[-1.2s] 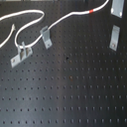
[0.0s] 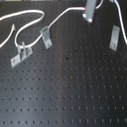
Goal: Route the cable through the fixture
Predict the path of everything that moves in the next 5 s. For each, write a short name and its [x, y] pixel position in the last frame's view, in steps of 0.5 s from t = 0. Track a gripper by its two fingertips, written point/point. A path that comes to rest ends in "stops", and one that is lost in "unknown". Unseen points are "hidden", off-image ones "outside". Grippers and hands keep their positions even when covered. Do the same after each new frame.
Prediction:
robot gripper: [112, 2]/[114, 1] [111, 3]/[113, 2] [110, 4]/[112, 2] [109, 8]/[111, 6] [109, 13]/[110, 11] [108, 18]/[110, 16] [109, 17]/[111, 15] [110, 17]/[112, 15] [111, 19]/[113, 17] [112, 23]/[114, 20] [110, 25]/[112, 23]

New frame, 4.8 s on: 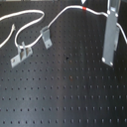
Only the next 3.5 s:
robot gripper: [113, 25]/[114, 23] [109, 26]/[110, 24] [111, 26]/[112, 24] [110, 26]/[112, 24] [109, 27]/[110, 24] [108, 27]/[110, 25] [109, 27]/[111, 25] [107, 29]/[109, 26]

